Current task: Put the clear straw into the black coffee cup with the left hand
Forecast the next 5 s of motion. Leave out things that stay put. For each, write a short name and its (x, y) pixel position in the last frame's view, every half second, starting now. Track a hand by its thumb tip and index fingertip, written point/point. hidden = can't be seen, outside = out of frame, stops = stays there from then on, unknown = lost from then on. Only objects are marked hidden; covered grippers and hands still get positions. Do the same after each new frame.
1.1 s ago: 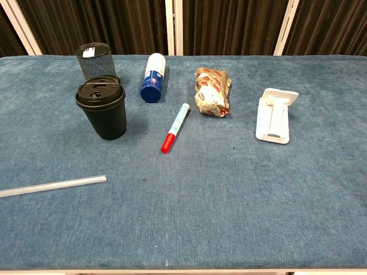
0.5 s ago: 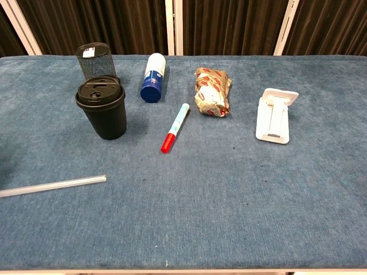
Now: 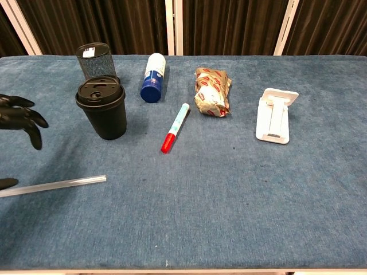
clear plastic straw: (49, 186) (49, 186) (49, 186) (44, 180) (21, 145) (34, 63) (75, 8) (75, 22) (80, 32) (86, 46) (94, 82)
five-fingered robot hand: (17, 182)/(38, 148) (47, 192)/(60, 167) (58, 191)/(63, 180) (55, 182)/(56, 175) (32, 147)/(32, 137) (39, 62)/(36, 55) (77, 3)/(72, 0) (78, 22)/(71, 15) (84, 33)/(77, 25) (89, 49)/(82, 40) (79, 53)/(86, 35)

